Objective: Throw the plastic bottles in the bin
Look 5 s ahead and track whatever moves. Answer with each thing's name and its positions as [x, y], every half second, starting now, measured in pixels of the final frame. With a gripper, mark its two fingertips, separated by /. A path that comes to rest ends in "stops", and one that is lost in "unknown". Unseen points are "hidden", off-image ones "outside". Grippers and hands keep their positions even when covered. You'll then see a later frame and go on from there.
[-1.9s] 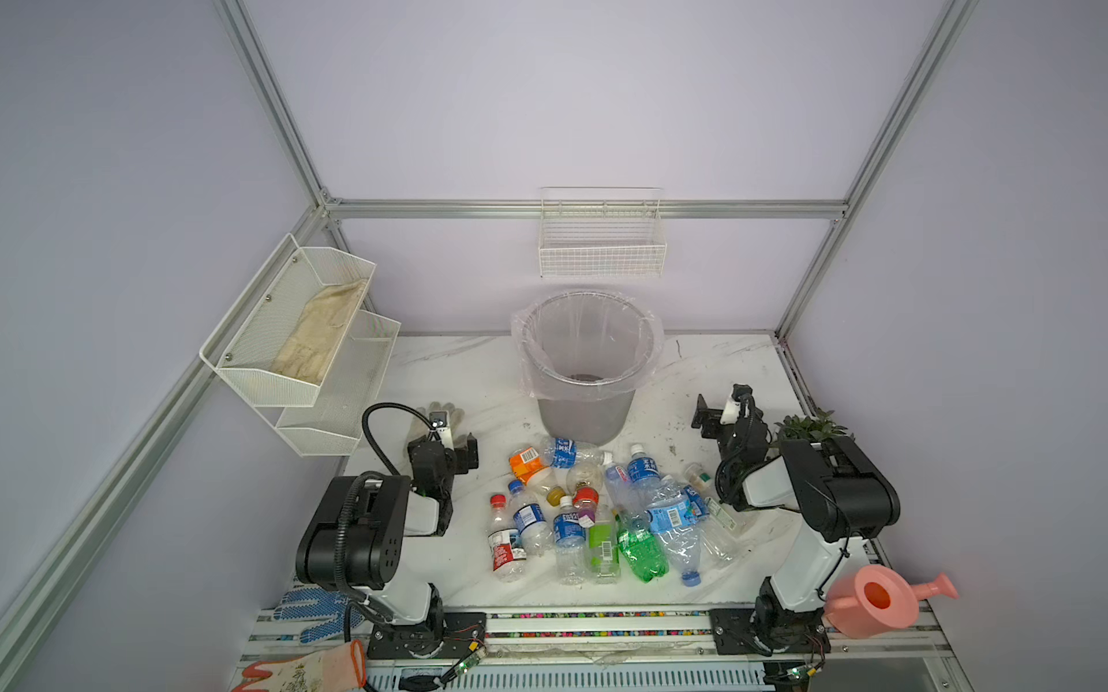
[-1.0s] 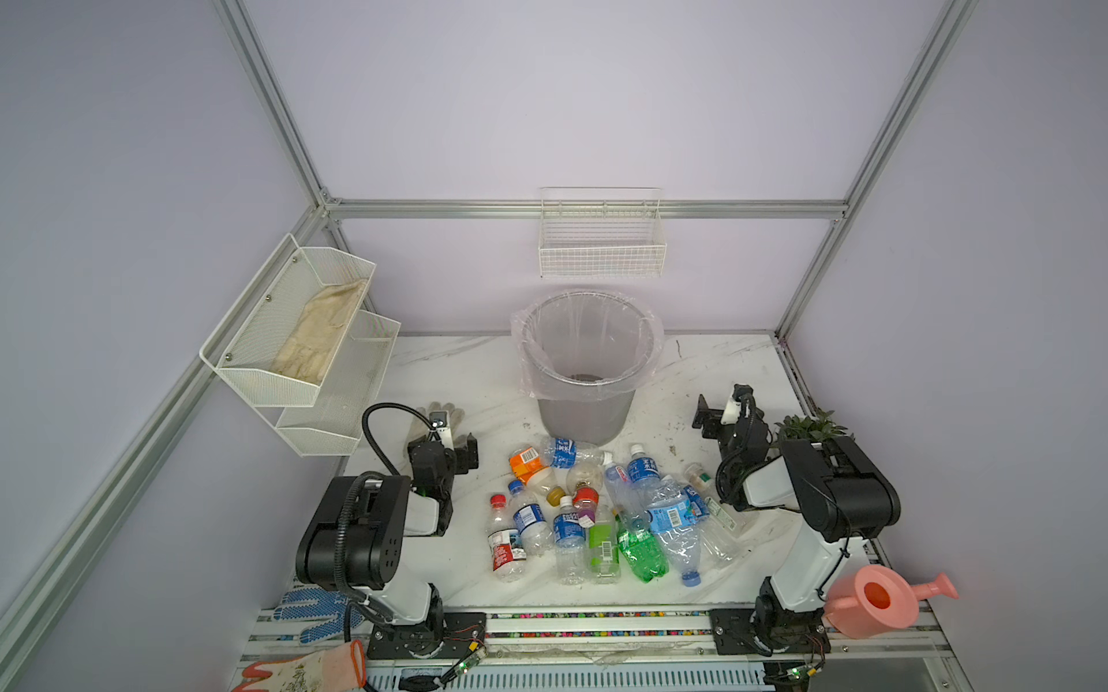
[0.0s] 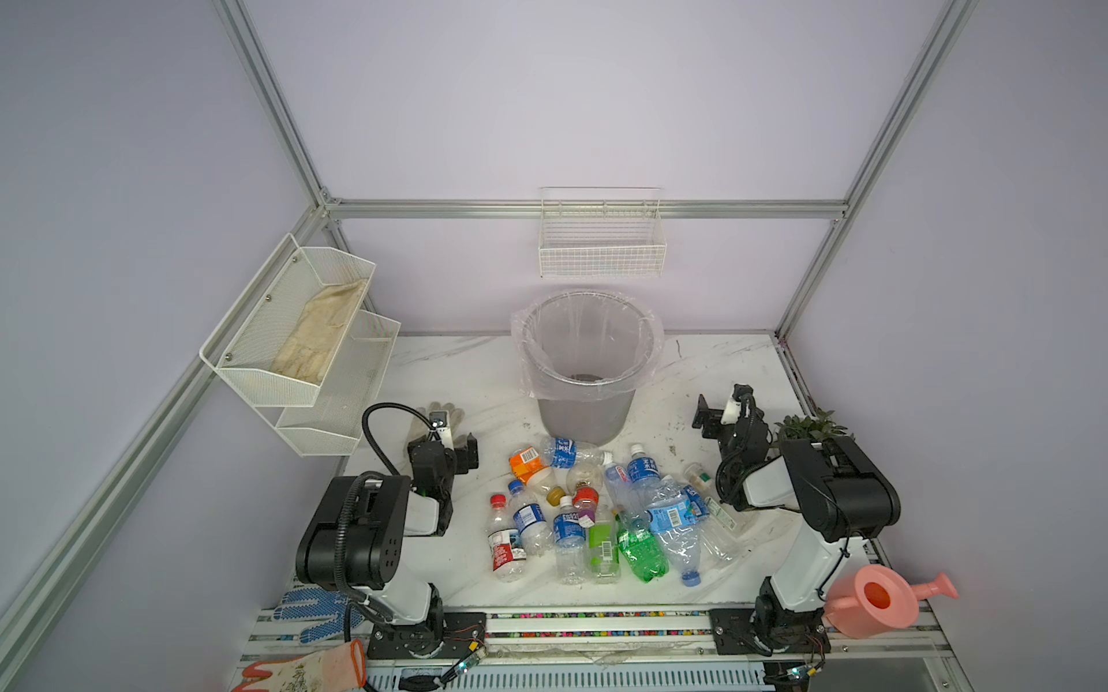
robot's left gripper: [427, 436]/[470, 435] [427, 436]/[470, 435] [427, 436]/[470, 435] [427, 436]/[470, 435] [427, 436]/[470, 435] [427, 436]/[470, 435] [424, 438]/[466, 435] [397, 382]/[447, 372] [416, 434]/[465, 430] [430, 446]/[476, 443] [432, 446]/[479, 445]
robot's right gripper: [700, 397]/[741, 399] [700, 397]/[741, 399] [701, 397]/[741, 399] [701, 397]/[741, 399] [700, 397]/[741, 399] [700, 397]/[741, 399] [700, 397]/[740, 399] [748, 328]/[792, 339] [678, 419]/[717, 429] [648, 486]/[691, 491] [648, 497]/[692, 503]

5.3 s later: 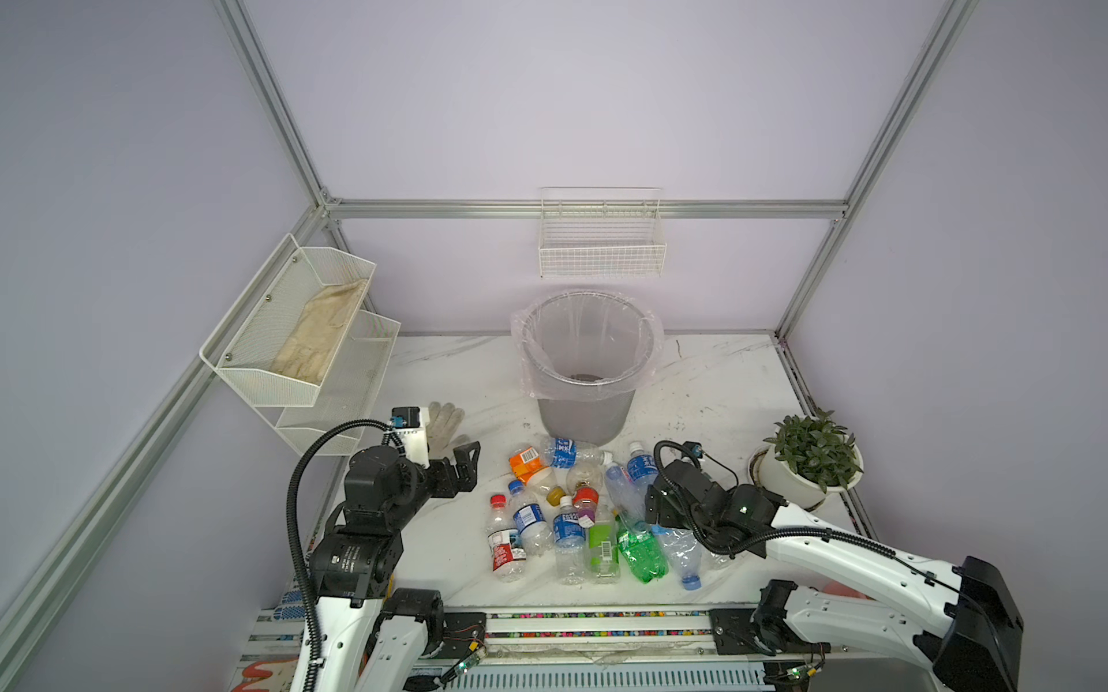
large clear bottle with light blue label: [675, 533] [663, 526] [661, 516] [662, 471] [663, 409] [683, 362] [690, 348] [678, 338] [625, 317] [593, 347] hidden
slim clear bottle with white cap: [623, 491] [623, 495] [623, 495] [634, 502] [643, 507] stops
robot's right gripper: [647, 499]/[690, 504] [659, 497]/[682, 501] [664, 490]/[677, 492] [665, 458]/[675, 460] [667, 397]/[677, 399] [693, 348]/[701, 349] [709, 338]/[717, 339] [700, 334]/[708, 334] [633, 295]/[643, 295] [578, 297]/[631, 293] [618, 316]/[670, 312]

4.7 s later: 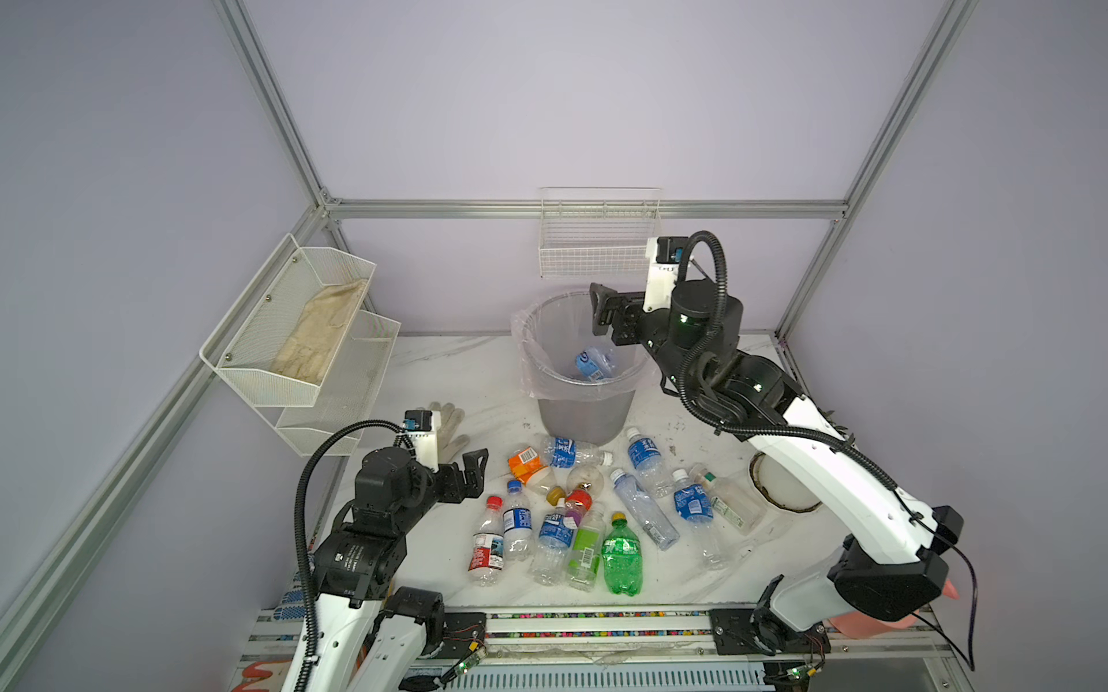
clear bottle with red cap and label: [488, 540] [488, 540] [488, 540] [488, 540] [487, 540] [487, 538] [486, 523] [481, 499] [485, 448] [492, 402] [497, 382]
robot's left gripper: [439, 451]/[487, 452] [453, 457]/[498, 453] [484, 497]/[527, 490] [467, 532]/[505, 517] [463, 550]/[499, 534] [471, 549]/[498, 537] [474, 540]/[491, 532] [470, 515]/[487, 508] [474, 445]/[492, 441] [488, 396]/[506, 396] [492, 378]/[511, 380]
robot's right gripper: [592, 287]/[647, 284] [623, 336]/[673, 332] [630, 374]/[676, 371] [632, 389]/[678, 387] [632, 392]/[678, 391] [633, 395]/[678, 395] [640, 397]/[685, 397] [643, 399]/[688, 400] [643, 404]/[688, 405] stops

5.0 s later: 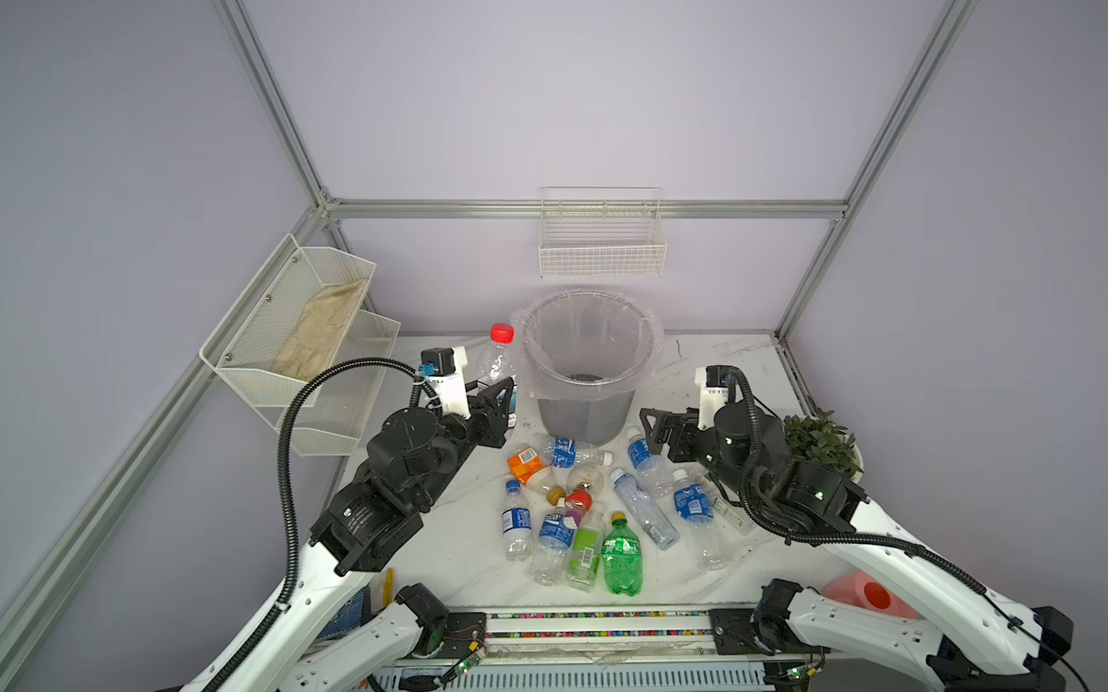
clear bottle with red cap and label: [497, 382] [504, 373] [538, 336] [571, 342] [586, 375] stops
robot's left gripper: [492, 379]/[511, 380] [496, 372]/[515, 374] [515, 359]/[534, 362] [562, 312]/[612, 320] [501, 315]/[558, 321] [488, 376]/[541, 379] [481, 419]/[530, 419] [472, 443]/[519, 440] [469, 453]/[515, 449] [468, 457]/[514, 452] [466, 464]/[511, 458]
robot's right gripper: [642, 412]/[686, 412] [642, 412]/[686, 412] [642, 412]/[686, 412] [646, 407]/[691, 408] [647, 410]/[691, 411] [636, 420]/[680, 420] [621, 458]/[664, 454] [620, 486]/[662, 481] [625, 496]/[667, 492] [629, 498]/[670, 496] [632, 507]/[667, 504]

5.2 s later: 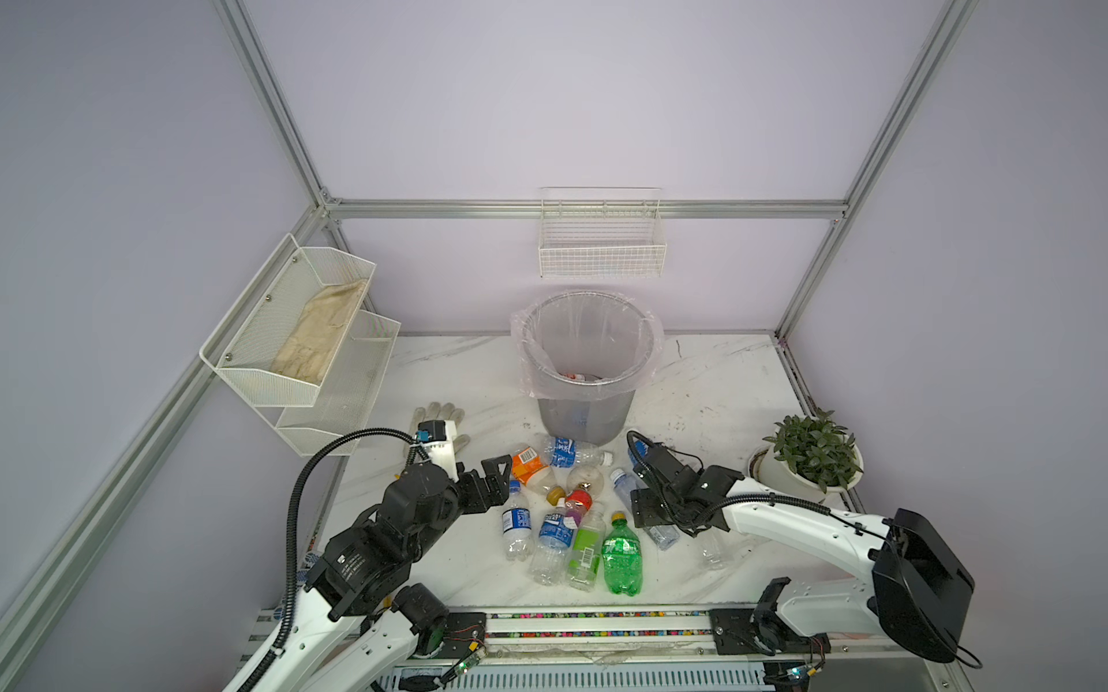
slim clear bottle with white cap: [644, 507] [646, 510] [648, 514] [639, 493] [630, 471] [644, 439] [682, 413] [687, 394] [661, 362] [614, 331] [597, 340]
robot's right gripper: [633, 510]/[667, 507] [633, 516]/[663, 513] [636, 520]/[657, 518] [631, 512]/[648, 510] [618, 480]/[634, 479] [628, 443]/[643, 443] [666, 418]/[681, 418] [670, 398]/[685, 398] [646, 371]/[661, 371] [583, 319]/[611, 320] [603, 321]/[649, 322]

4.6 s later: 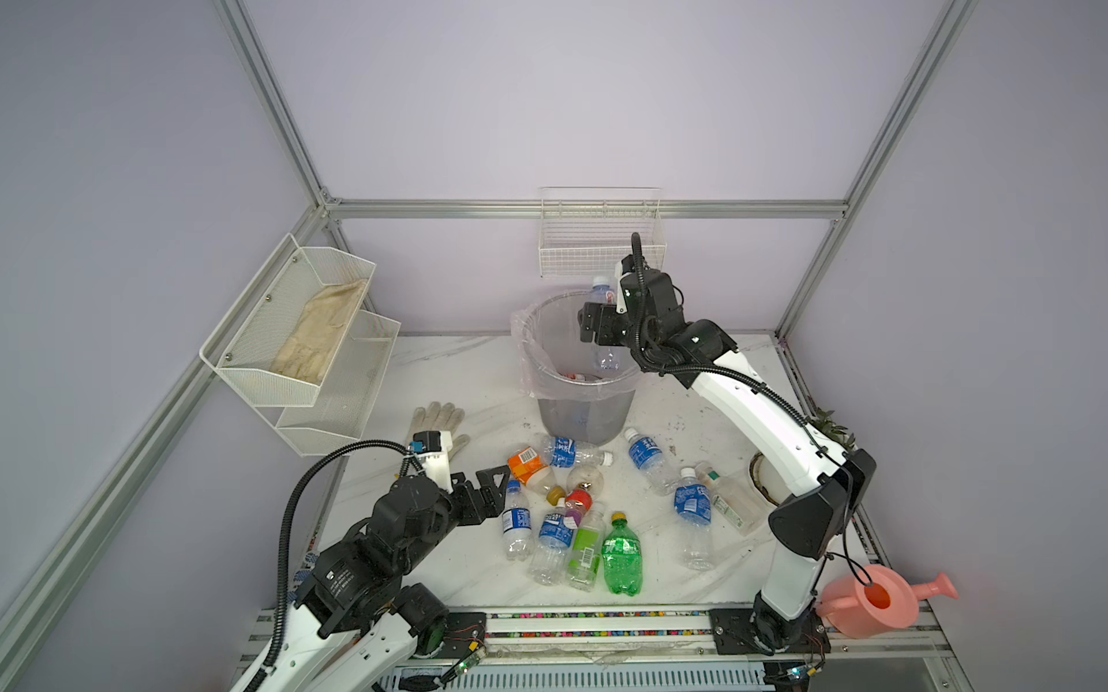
slim clear bottle with white cap: [604, 325] [596, 343] [587, 361] [582, 372] stops
small bottle with blue cap and label: [516, 521] [516, 521] [516, 521] [516, 521] [516, 521] [516, 521] [515, 521] [513, 521] [511, 518] [503, 512] [498, 494]
robot's left gripper: [467, 476]/[509, 469] [469, 477]/[511, 471] [476, 477]/[520, 470] [486, 492]/[530, 481] [491, 510]/[533, 498] [496, 517]/[536, 505] [499, 523]/[537, 512] [504, 526]/[531, 518] [504, 522]/[523, 516] [494, 521]/[513, 516] [493, 498]/[512, 493]
robot's right gripper: [576, 316]/[619, 318] [608, 321]/[654, 322] [614, 355]/[658, 354] [622, 376]/[666, 376] [626, 388]/[669, 388] [628, 393]/[671, 394] [630, 398]/[673, 400] stops

